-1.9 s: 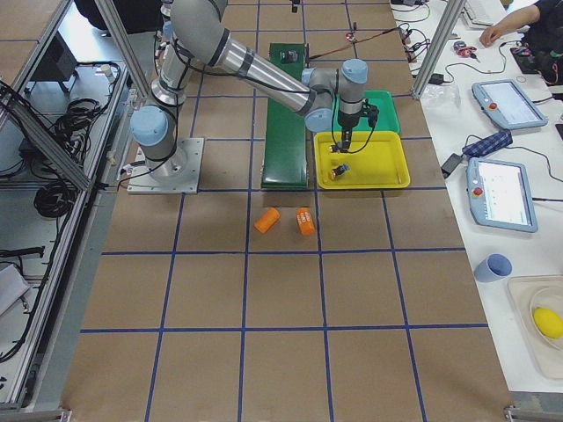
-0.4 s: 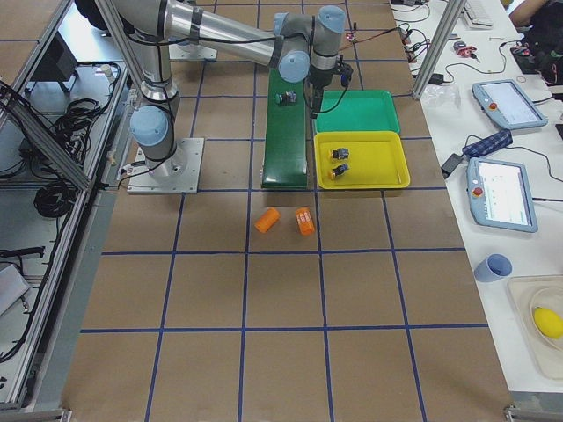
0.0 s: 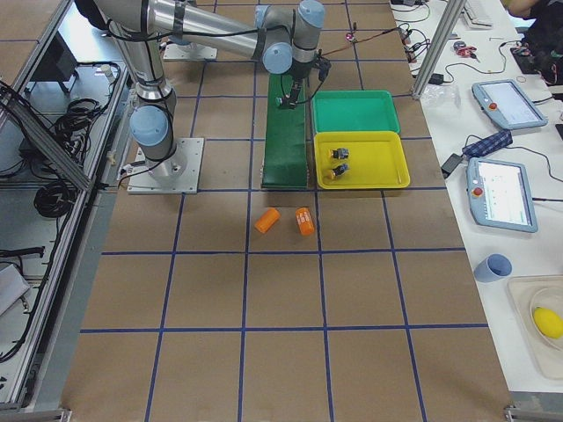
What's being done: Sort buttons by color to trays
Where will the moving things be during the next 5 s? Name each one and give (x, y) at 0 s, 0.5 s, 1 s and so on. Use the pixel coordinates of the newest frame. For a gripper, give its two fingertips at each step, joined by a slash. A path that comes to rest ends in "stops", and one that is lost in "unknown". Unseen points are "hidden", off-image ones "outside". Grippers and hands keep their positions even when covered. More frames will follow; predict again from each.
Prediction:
green push button: (286, 102) (286, 105) (287, 108) (287, 110) (294, 110) (319, 101) (330, 111) (337, 119) (338, 121) stops
green push button: hidden hidden hidden hidden hidden (289, 84) (289, 87) (289, 91) (289, 95) (289, 98) (289, 102)
robot's right gripper: (294, 93)/(291, 108) (290, 88)/(287, 104) (292, 96)/(289, 112) (292, 105)/(289, 118) (297, 110)/(296, 116) (324, 100)/(324, 106) (341, 110)/(341, 116) (343, 116)/(343, 122) (346, 105)/(347, 120) (339, 99)/(339, 114) (314, 87)/(312, 103)

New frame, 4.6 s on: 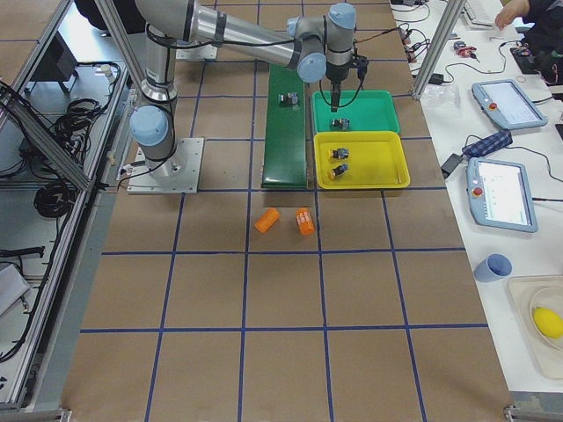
green push button: (289, 99) (289, 103) (289, 107) (289, 111) (291, 111) (292, 111) (300, 109) (326, 101) (342, 100) (346, 104) (347, 109)
robot's right gripper: (335, 96)/(334, 112) (306, 87)/(304, 102) (292, 90)/(288, 106) (292, 95)/(288, 112) (291, 103)/(287, 119) (289, 114)/(286, 121) (301, 108)/(300, 114) (329, 97)/(327, 103) (344, 101)/(344, 107) (346, 102)/(346, 109) (347, 94)/(346, 110)

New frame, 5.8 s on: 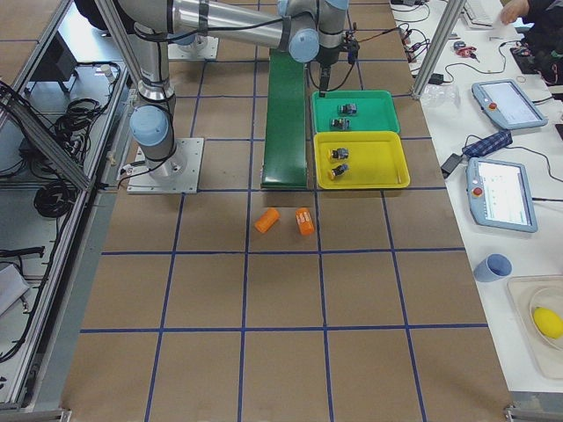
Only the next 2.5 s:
robot's right gripper: (323, 80)/(321, 96) (284, 59)/(280, 74) (273, 65)/(268, 80) (275, 63)/(270, 79) (277, 60)/(273, 77) (276, 58)/(272, 75)

